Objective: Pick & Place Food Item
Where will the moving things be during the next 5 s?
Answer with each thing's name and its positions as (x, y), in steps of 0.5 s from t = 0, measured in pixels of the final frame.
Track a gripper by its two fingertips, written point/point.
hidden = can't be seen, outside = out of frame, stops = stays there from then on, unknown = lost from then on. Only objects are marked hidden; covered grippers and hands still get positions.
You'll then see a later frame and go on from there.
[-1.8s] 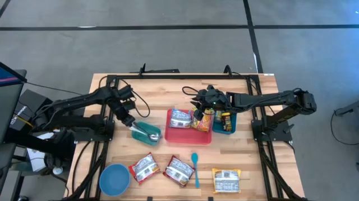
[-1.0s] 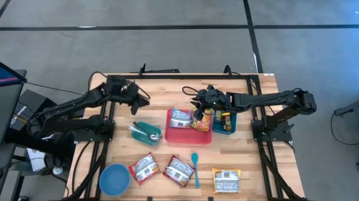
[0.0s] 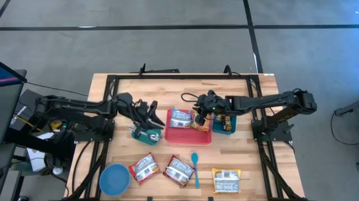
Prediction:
red tray: (189, 127) (189, 127) (189, 127) (189, 127) (187, 126) (184, 125) (184, 125) (183, 124) stops
robot's right gripper: (193, 108)/(194, 105) (197, 128)/(198, 125) (201, 142)/(201, 139) (202, 149)/(203, 146) (199, 156)/(199, 153) (198, 156)/(199, 154) (198, 152)/(199, 150) (198, 146)/(198, 146) (197, 142)/(197, 142) (199, 149)/(199, 149) (200, 155)/(200, 155)

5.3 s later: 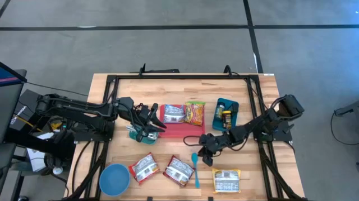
teal plastic spoon: (195, 167) (195, 167) (196, 168) (196, 168) (196, 169) (196, 170) (198, 169) (199, 169) (200, 169) (201, 168) (201, 163)

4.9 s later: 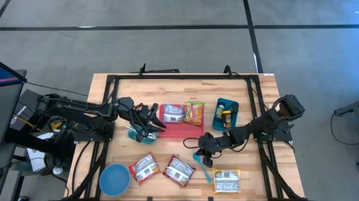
teal plastic spoon: (202, 166) (198, 152) (196, 125) (195, 100) (189, 95) (184, 90) (181, 87) stops
robot's left gripper: (166, 128)/(165, 131) (166, 128)/(165, 131) (169, 112)/(169, 115) (167, 99)/(168, 102) (162, 93)/(164, 95) (160, 94)/(161, 97) (162, 99)/(162, 101) (162, 97)/(163, 101) (167, 95)/(168, 99) (171, 94)/(173, 98) (171, 94)/(173, 96)
robot's right gripper: (196, 154)/(196, 154) (196, 140)/(196, 140) (201, 114)/(201, 114) (202, 91)/(202, 91) (197, 77)/(197, 77) (192, 75)/(192, 75) (191, 78)/(191, 78) (191, 79)/(191, 79) (193, 78)/(193, 78) stops

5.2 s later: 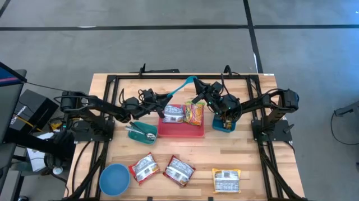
teal plastic spoon: (182, 86) (183, 86) (183, 86) (182, 84) (178, 83) (168, 86) (161, 97) (153, 109) (149, 117) (144, 126) (141, 133)
robot's left gripper: (172, 95)/(172, 96) (172, 95)/(172, 96) (172, 95)/(172, 95) (171, 93)/(171, 94) (168, 91)/(168, 92) (155, 93)/(155, 93) (148, 100)/(149, 100) (139, 110)/(139, 111) (130, 121)/(130, 121) (128, 125)/(128, 126) (129, 125)/(129, 125)
robot's right gripper: (194, 78)/(194, 78) (194, 78)/(194, 78) (192, 80)/(194, 78) (190, 85)/(192, 83) (188, 89)/(190, 87) (191, 91)/(194, 89) (196, 92)/(199, 89) (197, 93)/(200, 91) stops

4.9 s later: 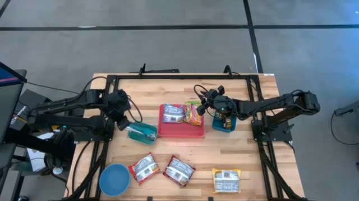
robot's left gripper: (129, 125)/(129, 125) (130, 124)/(131, 125) (130, 122)/(131, 123) (132, 119)/(133, 121) (146, 109)/(146, 110) (162, 94)/(162, 95) (164, 112)/(164, 113) (163, 123)/(162, 124) (162, 124)/(162, 126) stops
robot's right gripper: (198, 94)/(200, 92) (197, 95)/(200, 93) (197, 95)/(200, 93) (197, 95)/(200, 93) (197, 95)/(200, 93) (197, 95)/(200, 93) (195, 100)/(197, 98) (192, 123)/(193, 119) (194, 137)/(195, 134) (189, 141)/(189, 138) (191, 153)/(191, 149)

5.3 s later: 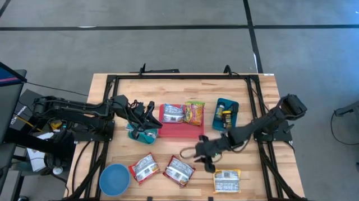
dark red noodle packet: (179, 171) (179, 171) (179, 171) (179, 171) (179, 171) (179, 171) (179, 170) (179, 170) (178, 169) (182, 166) (187, 163)
robot's right gripper: (195, 162)/(194, 158) (202, 173)/(200, 169) (196, 171)/(194, 168) (195, 171)/(194, 167) (195, 170)/(193, 167) (194, 170)/(192, 167) (194, 170)/(192, 167) (193, 168)/(193, 168) (191, 167)/(191, 167) (191, 163)/(191, 163) (191, 158)/(191, 158)

